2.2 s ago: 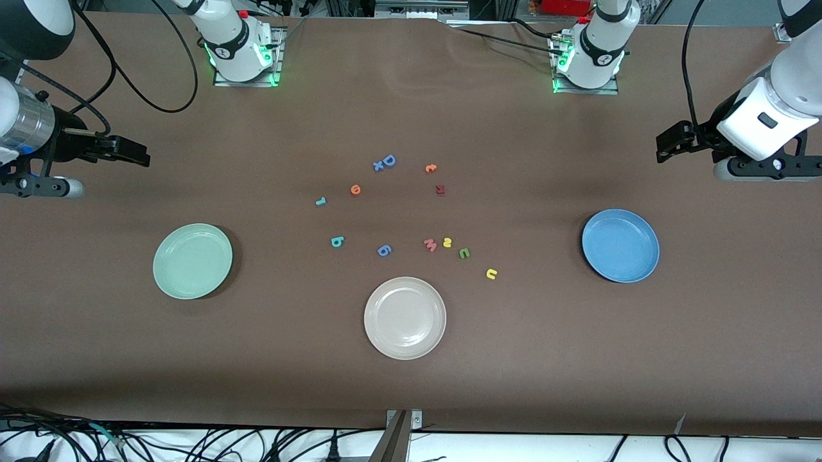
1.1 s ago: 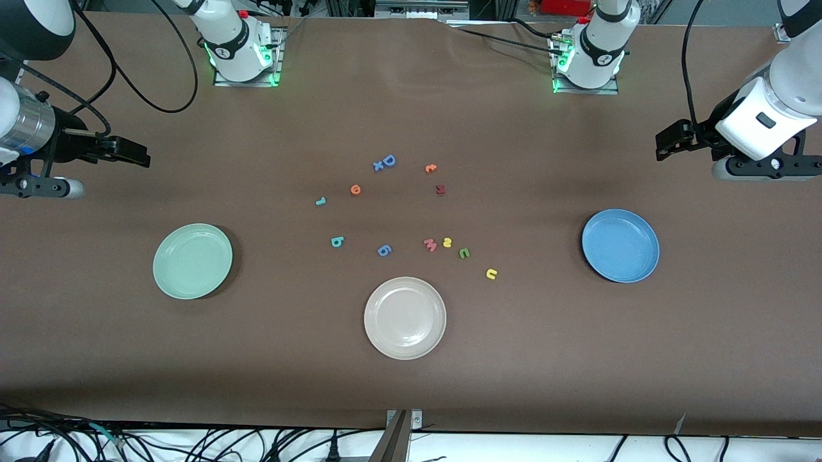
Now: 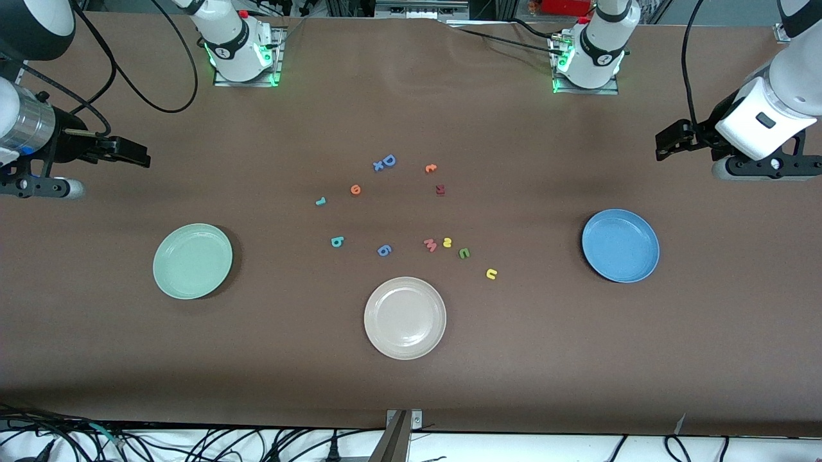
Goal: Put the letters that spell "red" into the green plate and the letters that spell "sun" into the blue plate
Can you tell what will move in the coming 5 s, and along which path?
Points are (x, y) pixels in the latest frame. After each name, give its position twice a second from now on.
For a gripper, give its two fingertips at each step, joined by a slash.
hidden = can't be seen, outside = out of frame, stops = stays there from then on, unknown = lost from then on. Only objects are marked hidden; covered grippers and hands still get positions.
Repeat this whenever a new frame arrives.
robot's left gripper: (658, 155)/(709, 155) (658, 155)/(709, 155) (658, 155)/(709, 155) (658, 155)/(709, 155) (658, 155)/(709, 155) (657, 153)/(708, 153) (656, 152)/(707, 153) (648, 147)/(699, 149) (645, 147)/(696, 149) (637, 171)/(687, 173) (576, 222)/(619, 228)

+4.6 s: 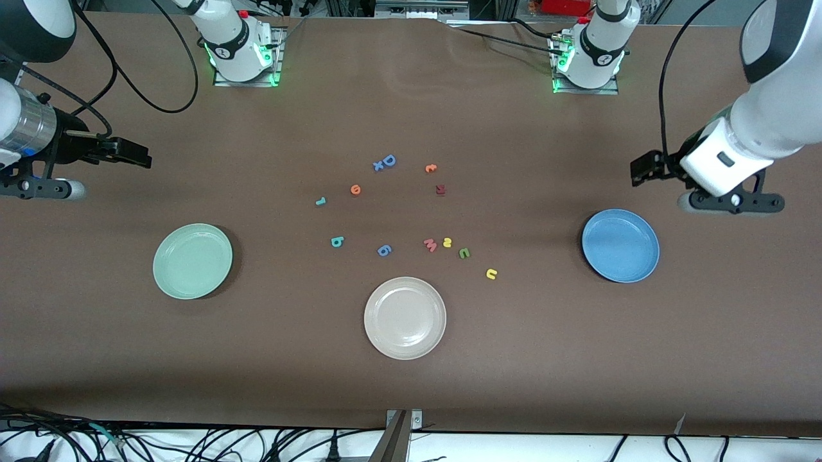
yellow letter u: (491, 273) hidden hidden hidden hidden hidden hidden hidden hidden (613, 259) (609, 255)
robot's left gripper: (633, 182)/(682, 185) (560, 229)/(601, 236) (499, 255)/(534, 264) (473, 265)/(506, 272) (478, 269)/(506, 274) (481, 269)/(499, 273) (485, 271)/(494, 273) (518, 277)/(528, 280) (583, 260)/(593, 263) (611, 249)/(620, 253) (598, 245)/(621, 255)
robot's right gripper: (102, 160)/(148, 164) (117, 172)/(161, 174) (151, 185)/(192, 191) (224, 198)/(260, 208) (282, 213)/(313, 225) (306, 225)/(334, 239) (318, 230)/(345, 245) (321, 231)/(347, 246) (323, 229)/(348, 244) (327, 234)/(346, 245) (333, 238)/(342, 244)

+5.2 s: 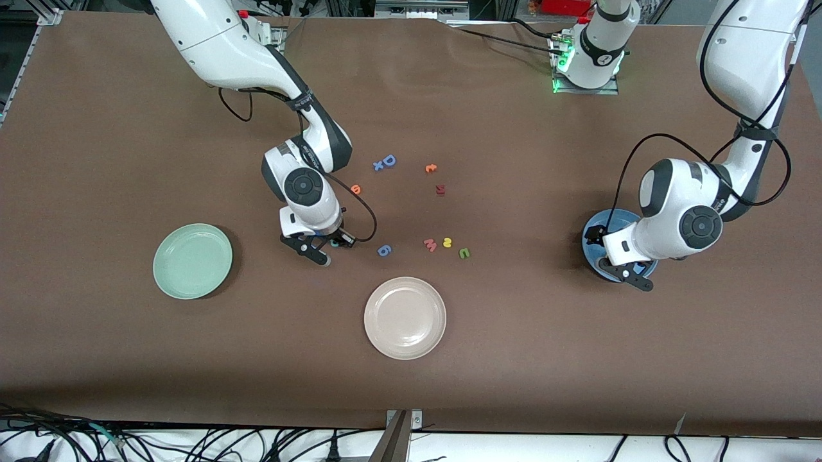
teal letter d: (337, 241) hidden hidden hidden hidden hidden hidden (202, 255) stops
robot's left gripper: (589, 242)/(620, 257) (559, 232)/(591, 250) (494, 212)/(528, 222) (450, 219)/(483, 226) (434, 230)/(463, 236) (442, 236)/(452, 238) (441, 239)/(452, 241) (441, 245)/(452, 247) (444, 246)/(452, 248) (460, 256)/(468, 257) (508, 270)/(517, 273)
robot's right gripper: (332, 238)/(340, 243) (315, 240)/(324, 246) (260, 250)/(272, 254) (211, 252)/(224, 254) (185, 256)/(198, 256) (194, 251)/(206, 251) (193, 250)/(204, 250) (181, 248)/(215, 248) (215, 237)/(249, 244) (268, 220)/(298, 235) (307, 202)/(333, 221)

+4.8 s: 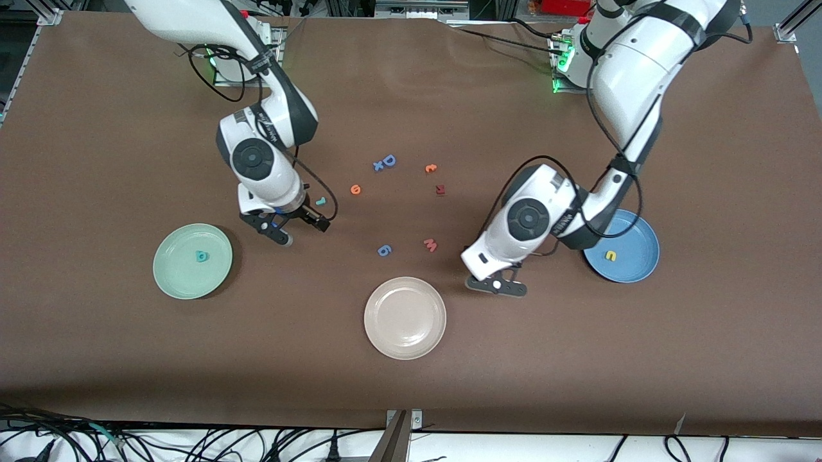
robot's left gripper: (479, 263)/(487, 265) (539, 271)/(547, 274) (591, 271)/(599, 275) (637, 254)/(645, 258) (626, 245)/(633, 250) (625, 245)/(632, 250) (623, 245)/(630, 249) (620, 243)/(632, 251) (606, 245)/(618, 253) (528, 232)/(543, 238) (473, 235)/(489, 240)
robot's right gripper: (292, 209)/(319, 227) (324, 198)/(348, 218) (338, 190)/(361, 211) (344, 184)/(366, 204) (345, 180)/(368, 198) (352, 185)/(363, 194) (353, 186)/(361, 192) (354, 186)/(361, 192) (352, 189)/(359, 195) (335, 196)/(343, 202) (276, 209)/(286, 214)

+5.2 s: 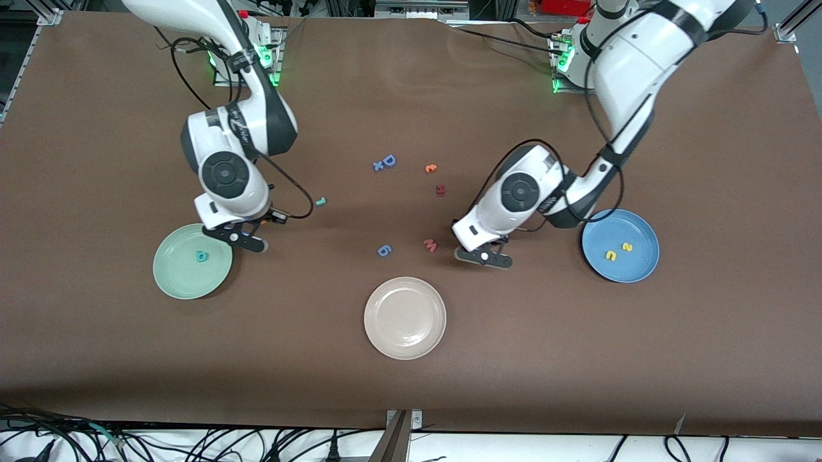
orange letter e: hidden hidden (184, 249) (179, 261) (175, 268) hidden (175, 268) stops
robot's left gripper: (461, 238)/(478, 241) (453, 248)/(470, 250) (457, 254)/(474, 256) (457, 253)/(473, 255) (460, 253)/(472, 254) (465, 254)/(475, 254) (500, 260)/(511, 260) (556, 264)/(568, 267) (606, 263)/(617, 267) (616, 254)/(627, 258) (617, 231)/(627, 236)
robot's right gripper: (257, 214)/(268, 218) (205, 224)/(217, 226) (176, 245)/(188, 246) (173, 252)/(189, 253) (175, 250)/(211, 253) (225, 238)/(258, 247) (266, 220)/(295, 234) (300, 198)/(326, 214) (301, 194)/(326, 210) (307, 190)/(330, 205) (308, 193)/(329, 205)

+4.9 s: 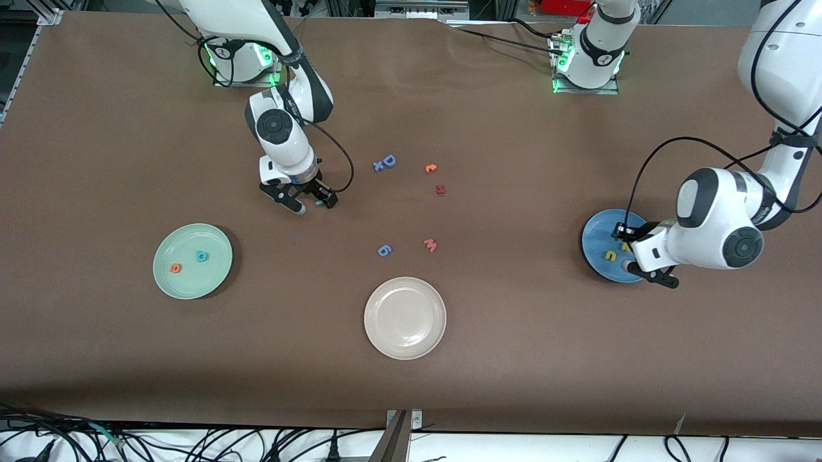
teal letter r: (321, 201) (321, 201) (321, 201) (321, 201) hidden hidden hidden hidden (191, 245) stops
robot's left gripper: (614, 233)/(623, 237) (618, 225)/(646, 239) (630, 207)/(667, 228) (662, 182)/(712, 200) (680, 149)/(736, 163) (678, 135)/(733, 147) (655, 145)/(707, 158) (648, 145)/(700, 159) (651, 147)/(703, 159) (650, 147)/(702, 160) (649, 155)/(700, 168)
robot's right gripper: (308, 192)/(329, 206) (314, 197)/(326, 205) (318, 200)/(323, 204) (318, 200)/(323, 203) (318, 200)/(323, 203) (298, 207)/(303, 210) (235, 220)/(241, 221) (185, 227)/(192, 228) (168, 239)/(184, 240) (166, 230)/(202, 233) (181, 218)/(218, 224)

